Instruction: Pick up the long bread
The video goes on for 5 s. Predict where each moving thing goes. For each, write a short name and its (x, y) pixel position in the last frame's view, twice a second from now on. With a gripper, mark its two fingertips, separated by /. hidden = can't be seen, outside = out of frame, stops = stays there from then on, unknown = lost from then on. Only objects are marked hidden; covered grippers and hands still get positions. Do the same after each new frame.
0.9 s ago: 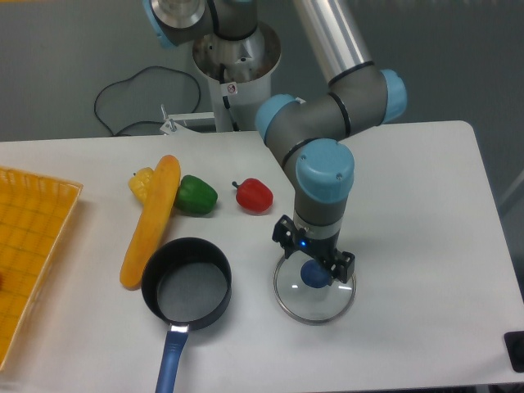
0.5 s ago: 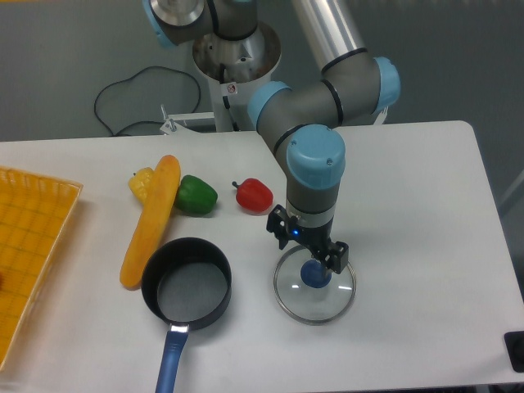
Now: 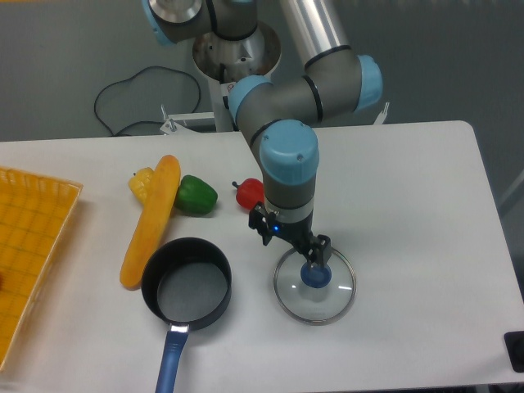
gripper: (306, 267)/(266, 245) (280, 237)/(241, 216) (230, 216)/(191, 198) (191, 210)/(154, 194) (179, 210)/(144, 193) (175, 216)/(140, 199) (176, 214)/(141, 199) (174, 217)/(139, 202) (168, 219)/(148, 210) (165, 218)/(149, 211) (165, 215)/(149, 208)

